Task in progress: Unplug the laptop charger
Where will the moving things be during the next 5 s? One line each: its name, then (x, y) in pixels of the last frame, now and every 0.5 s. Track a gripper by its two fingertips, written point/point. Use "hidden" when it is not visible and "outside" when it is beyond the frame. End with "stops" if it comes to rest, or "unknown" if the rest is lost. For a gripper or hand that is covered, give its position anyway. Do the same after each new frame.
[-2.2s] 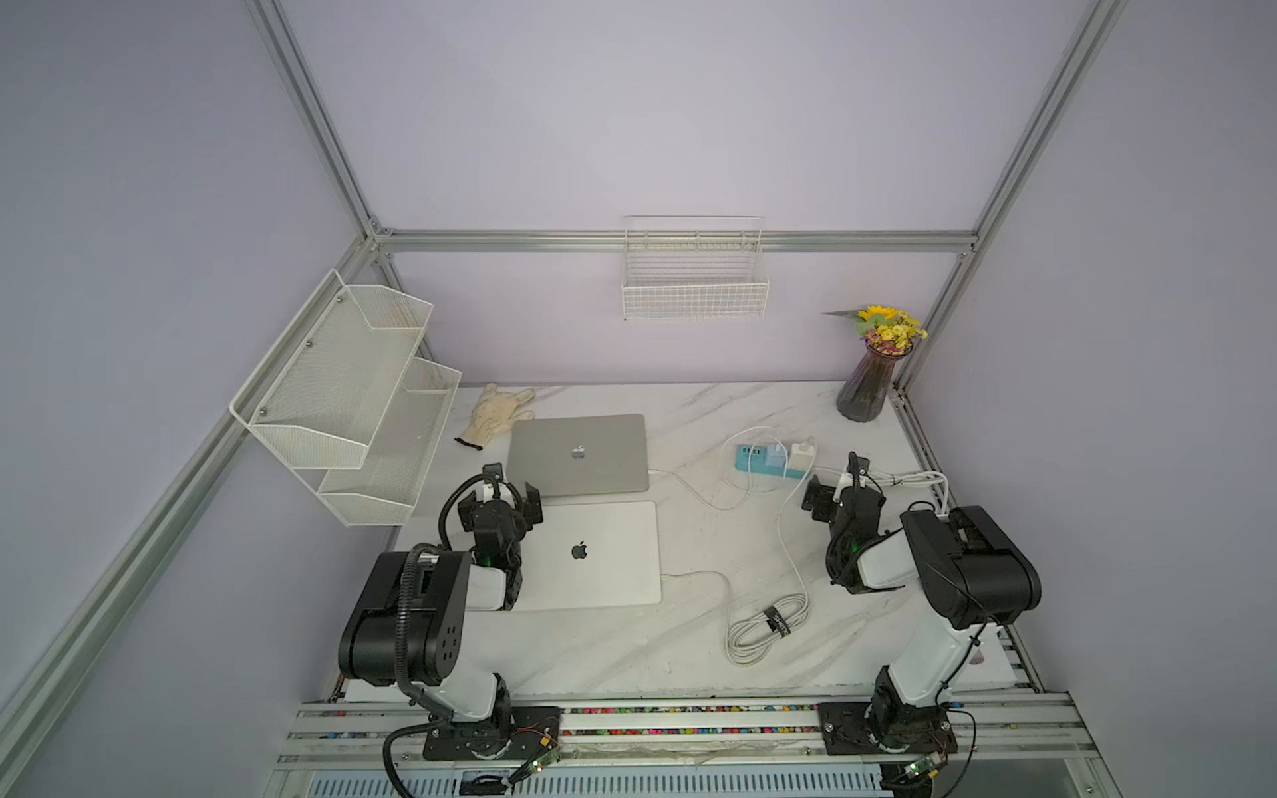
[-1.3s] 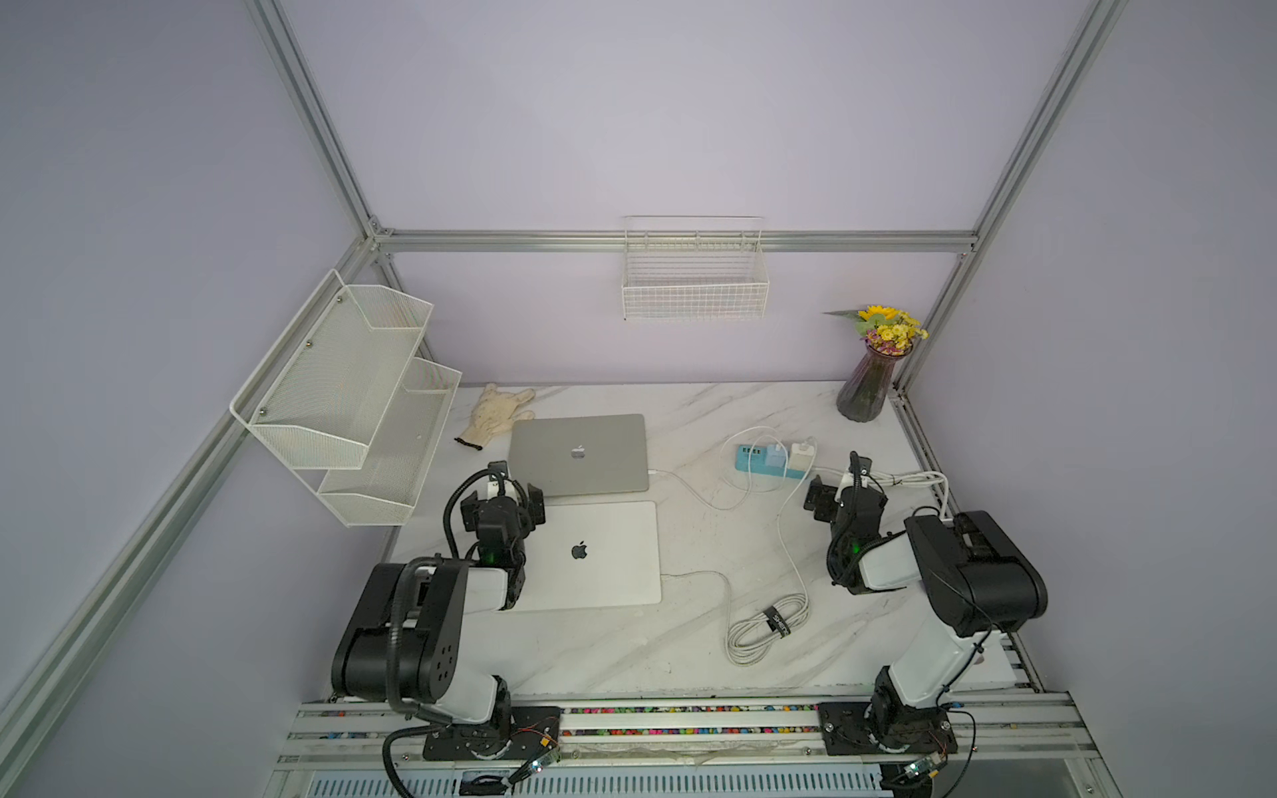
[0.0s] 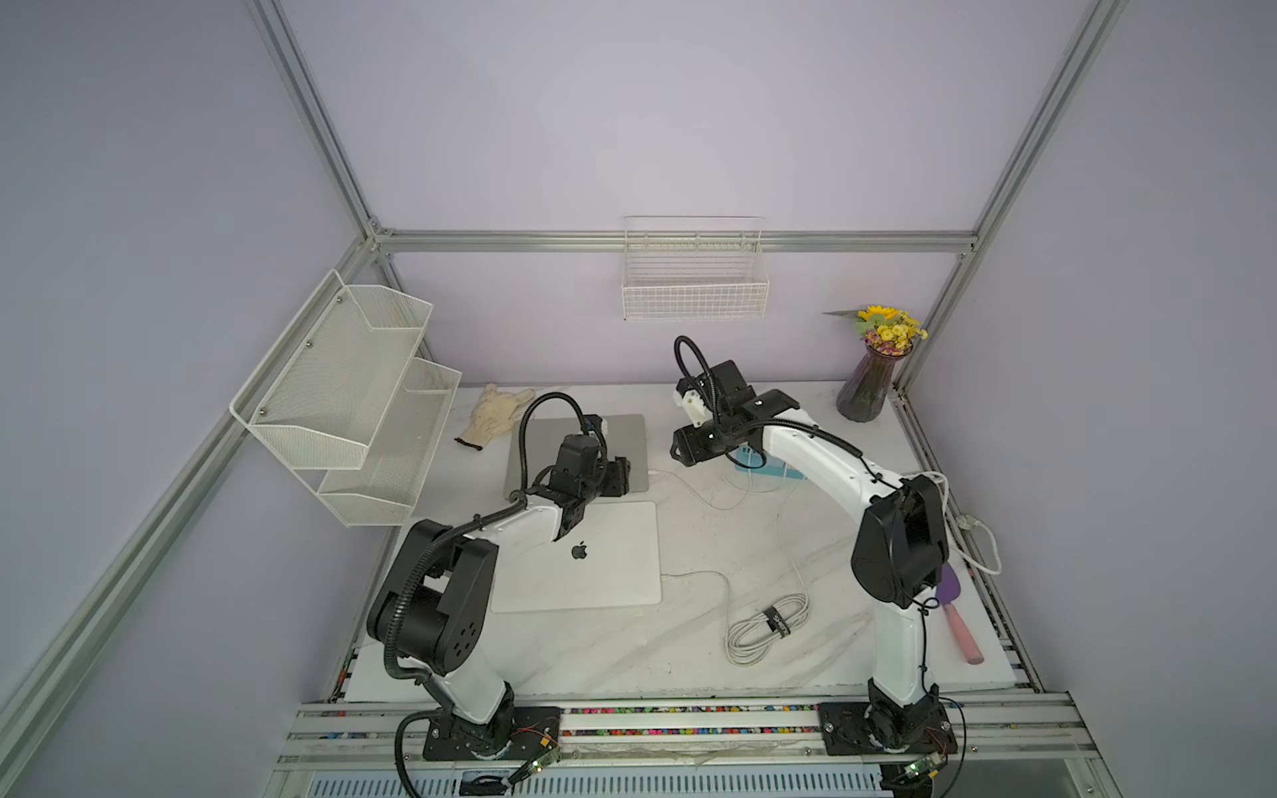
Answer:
robot's left gripper: (601, 465)/(628, 466) (584, 471)/(612, 468) (599, 469)/(622, 467) (607, 467)/(622, 465) (613, 474)/(645, 475) (613, 473)/(651, 474) (610, 478)/(647, 482) (618, 478)/(645, 481) (615, 476)/(644, 479) (614, 446)/(646, 449) (710, 409)/(728, 431)
robot's right gripper: (674, 453)/(695, 446) (666, 485)/(681, 475) (664, 482)/(677, 471) (664, 476)/(665, 475) (666, 474)/(667, 474) (665, 474)/(666, 474) (665, 474)/(667, 474) (669, 475)/(670, 474) (686, 463)/(688, 462) (676, 415)/(692, 413) (791, 393)/(803, 396)

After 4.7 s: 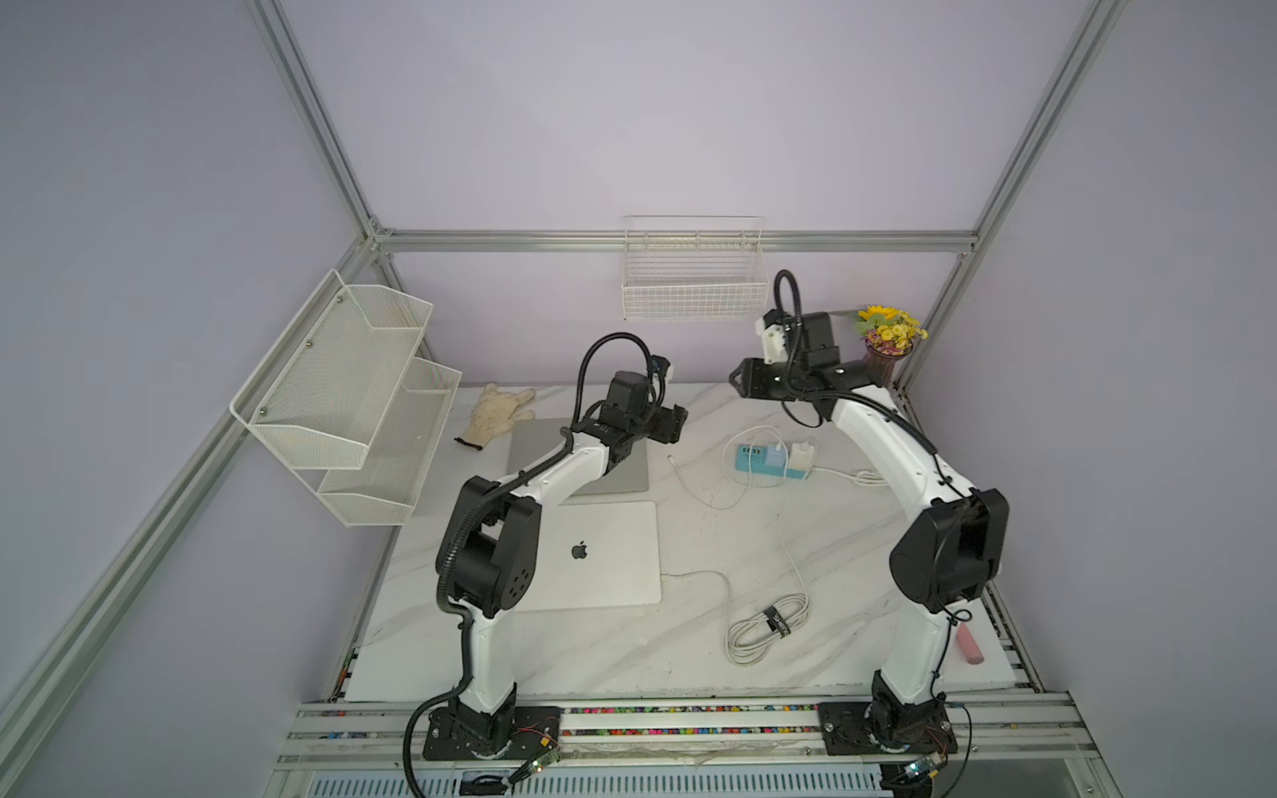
robot's left gripper: (656, 404)/(686, 415) (721, 415)/(736, 439) (735, 394)/(747, 419) (733, 413)/(745, 438) (738, 429)/(748, 457) (744, 433)/(751, 460) (751, 445)/(755, 469) (755, 444)/(759, 463) stops
robot's right gripper: (732, 378)/(750, 380) (783, 416)/(790, 418) (786, 428)/(792, 429) (870, 411)/(872, 413) (828, 464)/(828, 464) (798, 462)/(798, 462) (787, 456)/(788, 457) (785, 456)/(785, 457) (784, 456)/(785, 457) (793, 429)/(799, 433) (776, 409)/(784, 409)

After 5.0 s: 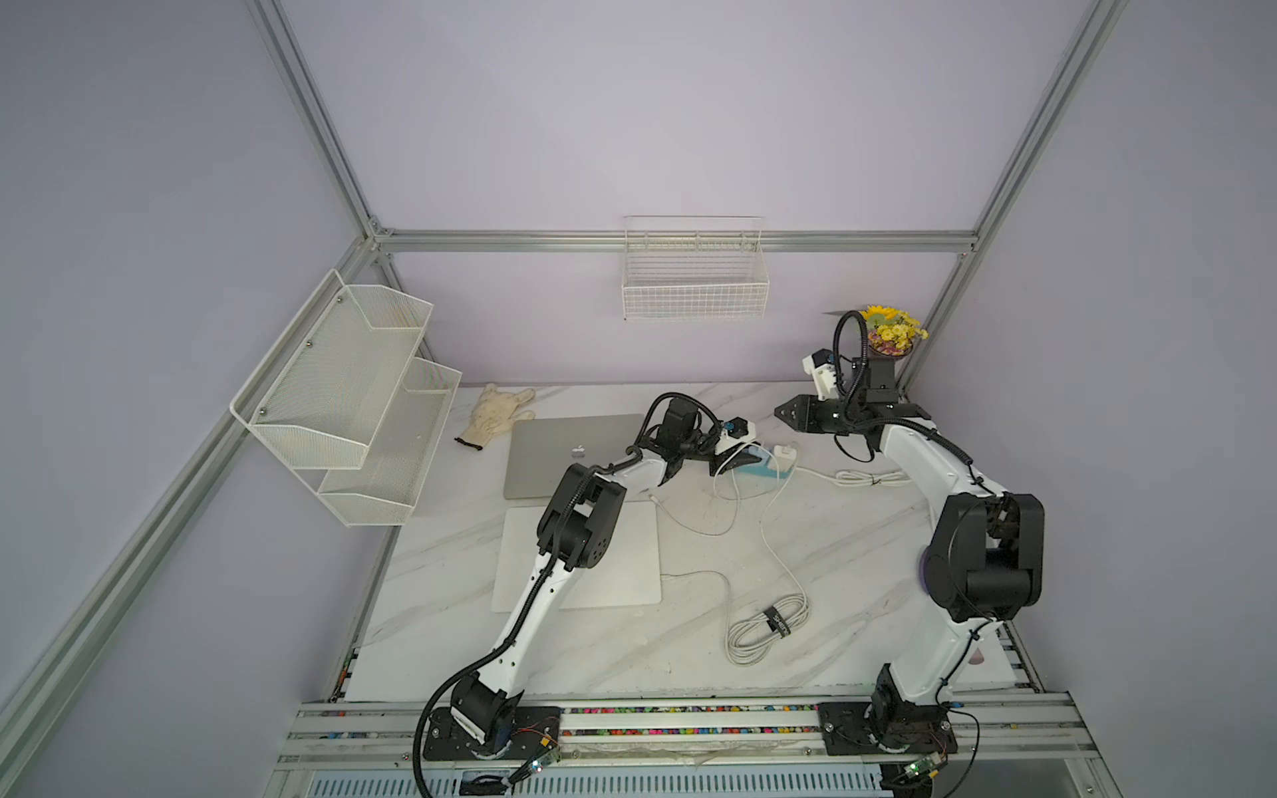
robot's right gripper: (775, 411)/(784, 412) (758, 434)/(767, 434) (762, 437)/(773, 437) (752, 447)/(765, 446) (753, 450)/(767, 448) (753, 449)/(764, 448) (756, 448)/(770, 447) (763, 450)/(774, 448) (755, 459)/(768, 457) (749, 449)/(762, 447) (752, 447)/(766, 445)

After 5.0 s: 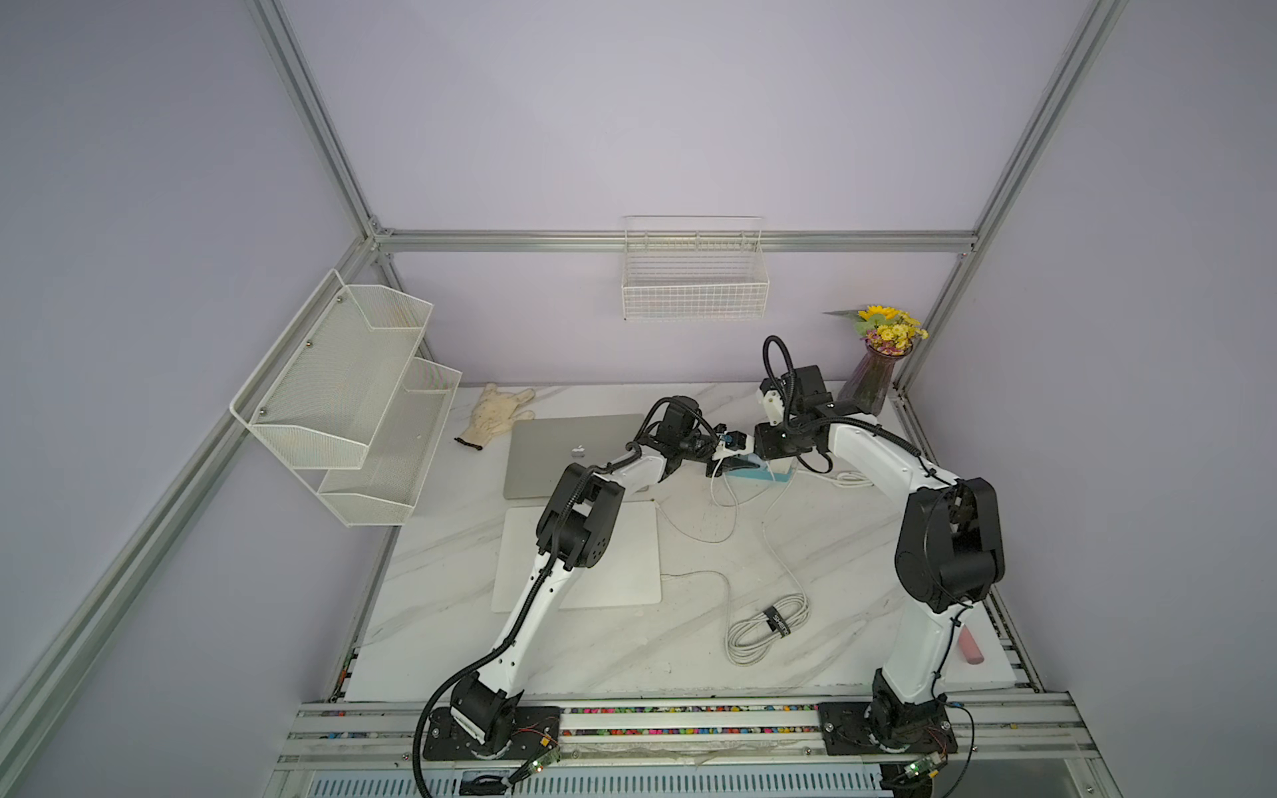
robot's right gripper: (752, 447)/(766, 445) (755, 446)/(757, 446) (755, 445)/(757, 445) (758, 443)/(759, 443) (758, 443)/(760, 443) (762, 424)/(763, 424) (769, 406)/(771, 406) (746, 454)/(748, 454) (731, 508)/(733, 508) (744, 461)/(770, 455) (761, 435)/(791, 431)

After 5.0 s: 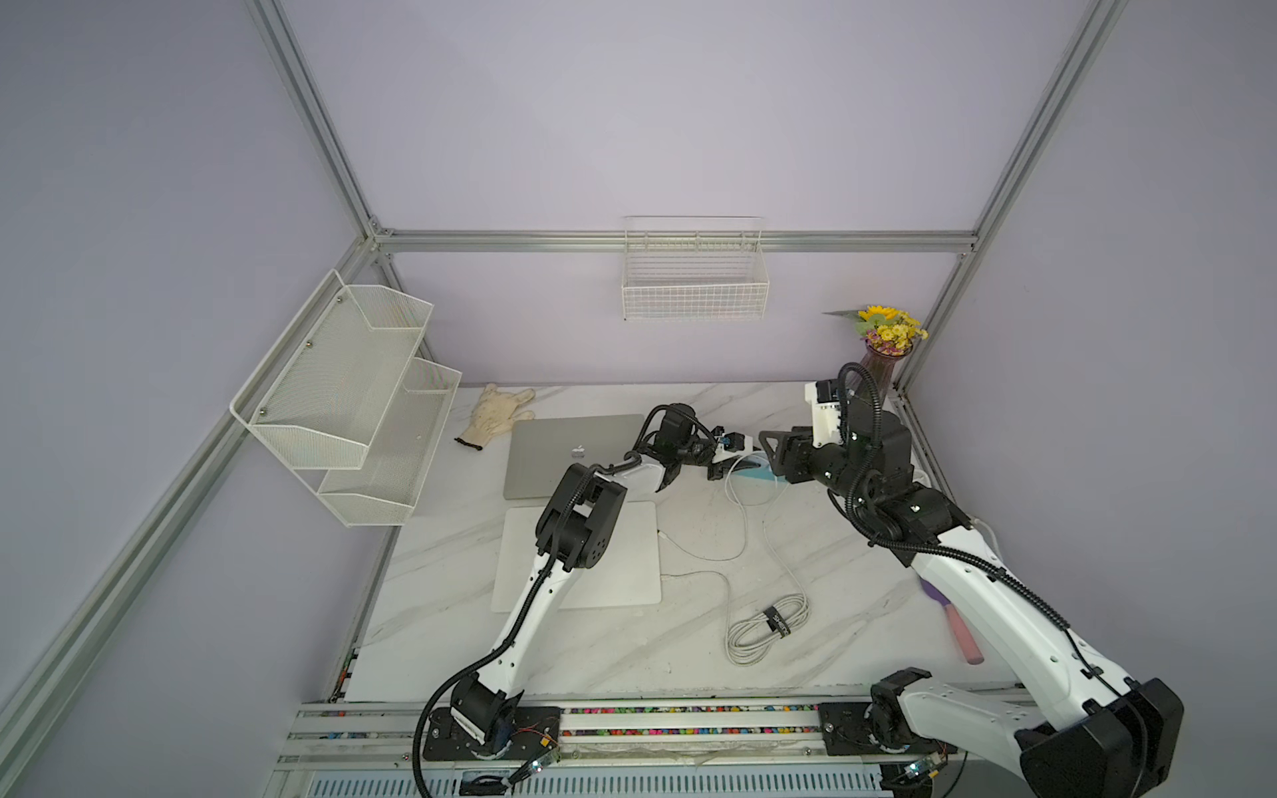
thin white charging cable: (726, 509) (726, 497) (723, 483) (717, 473) (718, 469) (702, 458) (669, 442) (664, 438) (656, 430) (648, 422) (646, 421)
light blue charger brick: (756, 459) (741, 433) (715, 406) (687, 402) (683, 417) (693, 420) stops
robot's left gripper: (758, 450)/(759, 462) (753, 419)/(755, 432) (706, 406)/(711, 416) (685, 393)/(692, 400) (668, 412)/(686, 426) (638, 359)/(677, 379) (639, 359)/(675, 377) (637, 385)/(675, 404) (677, 446)/(701, 466) (577, 512)/(616, 508) (582, 549)/(624, 544)
robot's right gripper: (761, 435)/(791, 431) (759, 439)/(789, 436) (758, 441)/(788, 439) (754, 437)/(783, 438) (752, 434)/(780, 435) (751, 436)/(771, 438) (734, 464)/(753, 466) (756, 439)/(774, 443) (759, 434)/(778, 434) (668, 568)/(683, 553) (687, 579)/(703, 556)

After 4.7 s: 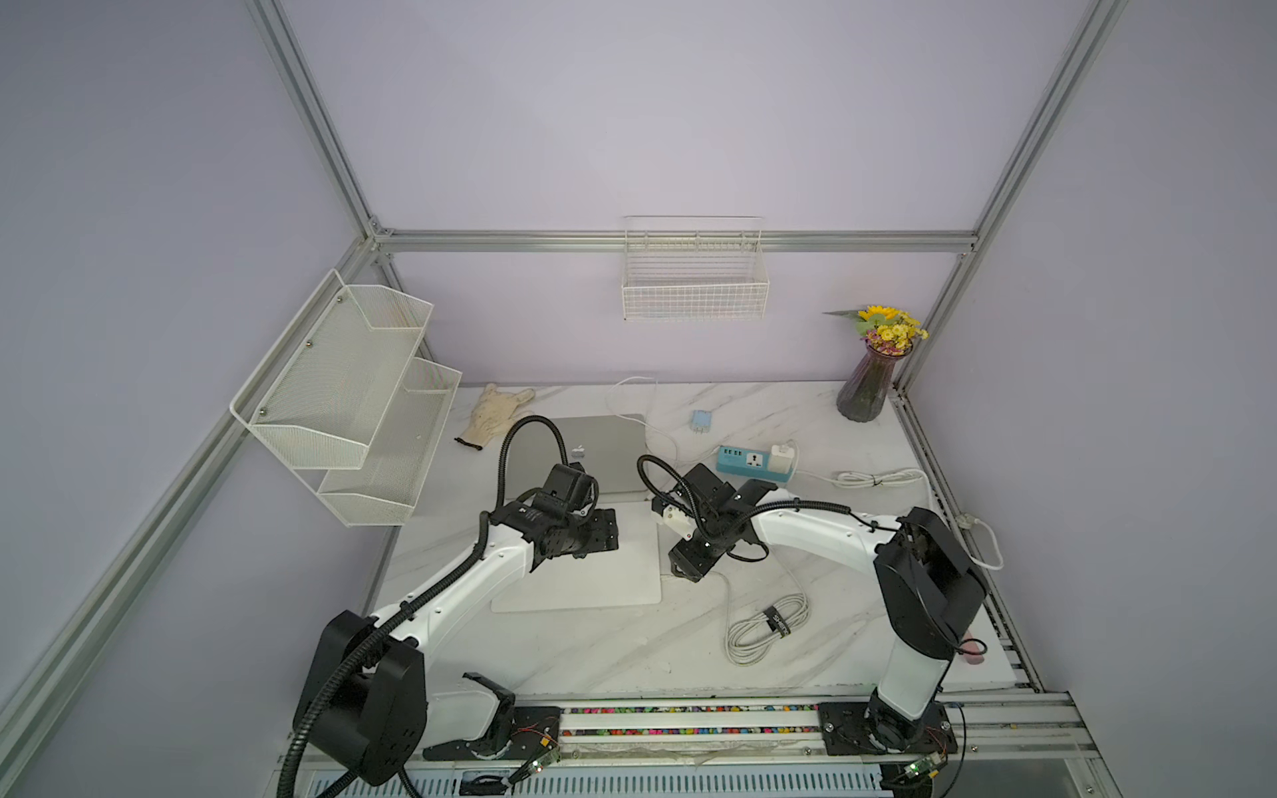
robot's left gripper: (576, 537)/(615, 533) (589, 552)/(632, 550) (603, 581)/(652, 581) (620, 573)/(669, 577) (620, 585)/(666, 591) (622, 577)/(667, 582) (618, 583)/(661, 592) stops
robot's right gripper: (675, 573)/(692, 554) (690, 584)/(703, 561) (694, 579)/(694, 578) (693, 575)/(694, 574) (686, 564)/(686, 563) (689, 578)/(704, 559) (699, 563)/(718, 548) (695, 569)/(714, 554) (698, 577)/(714, 564) (711, 581)/(715, 578) (716, 581)/(716, 580)

